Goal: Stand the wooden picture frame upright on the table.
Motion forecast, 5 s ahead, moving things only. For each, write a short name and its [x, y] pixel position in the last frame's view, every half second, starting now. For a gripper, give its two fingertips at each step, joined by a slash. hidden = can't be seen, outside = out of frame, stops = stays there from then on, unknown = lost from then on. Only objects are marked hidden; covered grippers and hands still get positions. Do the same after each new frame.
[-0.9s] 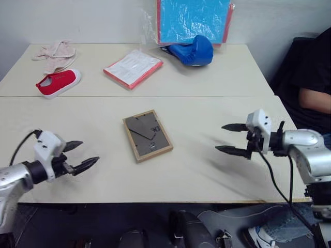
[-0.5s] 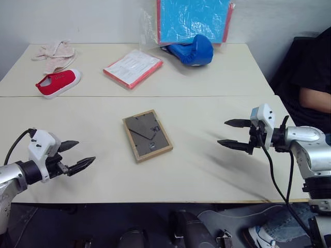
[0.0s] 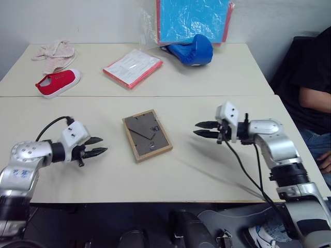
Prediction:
wooden picture frame: [148, 135] [152, 133] [148, 134] [148, 133] [153, 130] [158, 120] [165, 120] [158, 118] [160, 118] [161, 119] [163, 118]
left gripper: [103, 139]/[108, 148] [131, 129]/[132, 131] [126, 137]/[125, 138] [133, 141]/[130, 142] [146, 141]/[143, 143] [151, 136]/[148, 139] [159, 138]/[156, 140] [152, 135]/[149, 138] [141, 131]/[138, 133] [131, 127]/[127, 129] [109, 121]/[105, 119]
right gripper: [194, 125]/[193, 132] [171, 134]/[171, 136] [176, 139]/[177, 141] [175, 143]/[176, 144] [171, 143]/[172, 144] [184, 116]/[181, 129] [171, 105]/[159, 132] [198, 107]/[193, 133] [187, 108]/[186, 124] [176, 108]/[178, 116] [177, 108]/[179, 114]

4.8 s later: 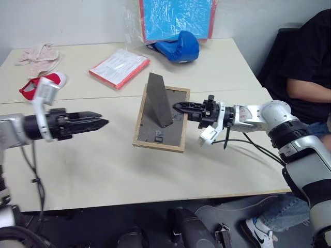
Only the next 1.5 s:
wooden picture frame: [162, 118] [165, 118] [168, 117] [170, 117]
left gripper: [109, 121]/[102, 116] [110, 121]/[110, 124] [110, 121]/[118, 133] [111, 120]/[122, 138]
right gripper: [172, 106]/[175, 110] [184, 111]/[184, 120] [195, 117]/[193, 131] [202, 120]/[199, 137]

